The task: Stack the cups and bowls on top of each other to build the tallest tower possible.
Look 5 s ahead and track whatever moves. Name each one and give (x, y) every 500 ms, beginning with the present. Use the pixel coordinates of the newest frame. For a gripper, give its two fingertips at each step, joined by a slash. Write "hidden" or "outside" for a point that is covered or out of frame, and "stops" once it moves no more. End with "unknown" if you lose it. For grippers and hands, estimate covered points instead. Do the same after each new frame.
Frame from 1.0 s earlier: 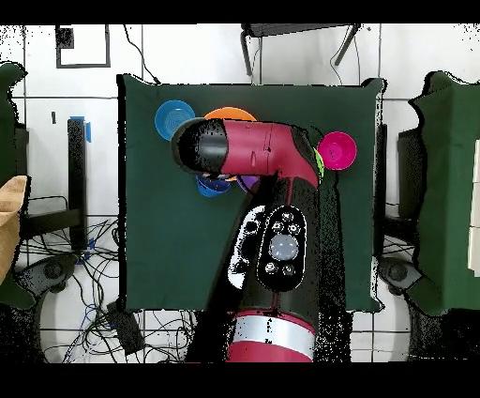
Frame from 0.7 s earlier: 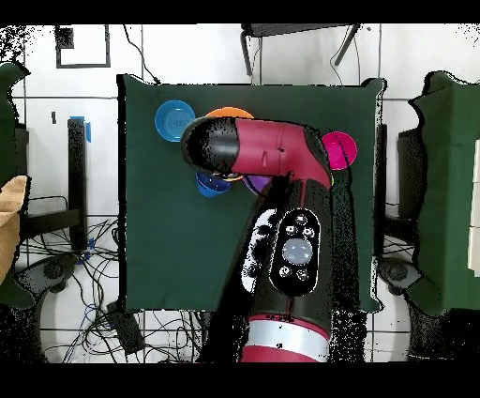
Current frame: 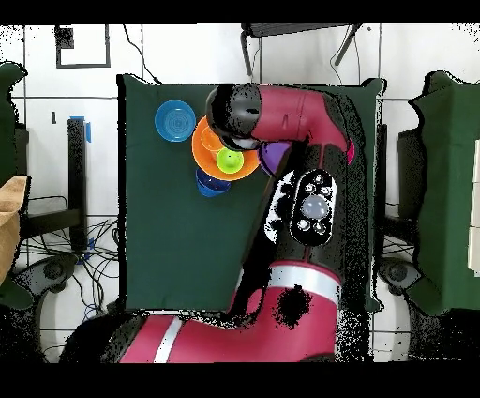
purple bowl: (292, 149) hidden (260, 135) (252, 135) (242, 137) (228, 138) (221, 134) (224, 138) (226, 142) stops
gripper: (266, 127)/(266, 127) (245, 127)/(245, 127) (233, 125)/(233, 125) (224, 121)/(224, 121) (210, 123)/(210, 123) (199, 122)/(199, 122) (194, 118)/(194, 118) (199, 120)/(199, 120) (200, 124)/(200, 124) (201, 129)/(201, 129) (201, 130)/(201, 130)

